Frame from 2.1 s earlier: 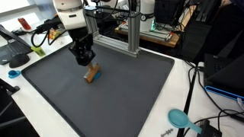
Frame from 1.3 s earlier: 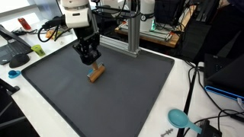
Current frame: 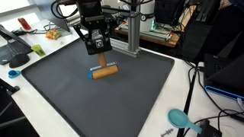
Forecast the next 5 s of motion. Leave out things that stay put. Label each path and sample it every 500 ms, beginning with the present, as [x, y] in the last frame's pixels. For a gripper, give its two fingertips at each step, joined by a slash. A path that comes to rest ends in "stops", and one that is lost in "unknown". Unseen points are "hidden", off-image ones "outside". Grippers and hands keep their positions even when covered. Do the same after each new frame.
wooden roller with black grip block: [102, 62] [91, 53] [90, 54] [91, 60] [92, 61] [91, 61] [92, 62] [92, 63] [91, 65] [91, 66] [90, 67]
gripper: [94, 49]/[105, 47] [83, 41]/[93, 42] [82, 41]/[92, 42] [83, 49]/[92, 50] [87, 50]/[95, 52] [85, 49]/[91, 51] [87, 51]/[92, 54] [86, 52]/[91, 55] [85, 53]/[90, 56] [84, 55]/[89, 58] [83, 55]/[89, 58]

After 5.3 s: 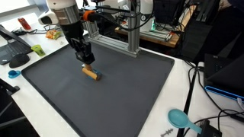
wooden roller with black grip block: [89, 67] [90, 67] [90, 67] [92, 65] [92, 65] [93, 64] [94, 64] [95, 65] [93, 66] [89, 69] [88, 70]
gripper: [82, 56]/[87, 59] [80, 58]/[86, 62] [83, 56]/[89, 59] [84, 55]/[90, 57] [84, 55]/[90, 57] [84, 55]/[91, 57] [85, 55]/[91, 57] [86, 56]/[93, 59] [85, 57]/[92, 59] [80, 60]/[87, 63] [80, 60]/[87, 63]

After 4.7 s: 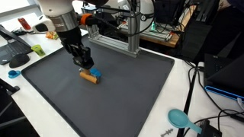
wooden roller with black grip block: [87, 71] [88, 70] [89, 69] [95, 64] [103, 58] [109, 47] [114, 32] [111, 25] [116, 28] [117, 25] [117, 23]
gripper: [79, 61]/[86, 64] [80, 60]/[87, 63] [81, 59]/[87, 62] [86, 55]/[92, 58] [95, 51]/[100, 54] [104, 43]/[111, 46] [108, 21]/[115, 24] [106, 15]/[112, 17] [112, 17]/[118, 19] [112, 11]/[118, 14] [113, 10]/[119, 13]

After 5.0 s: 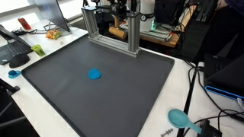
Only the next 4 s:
gripper: [113, 10]/[119, 13] [115, 10]/[121, 12] [116, 9]/[122, 11] [116, 9]/[126, 11] [116, 8]/[128, 10] [114, 4]/[125, 9] outside/[121, 5] outside outside

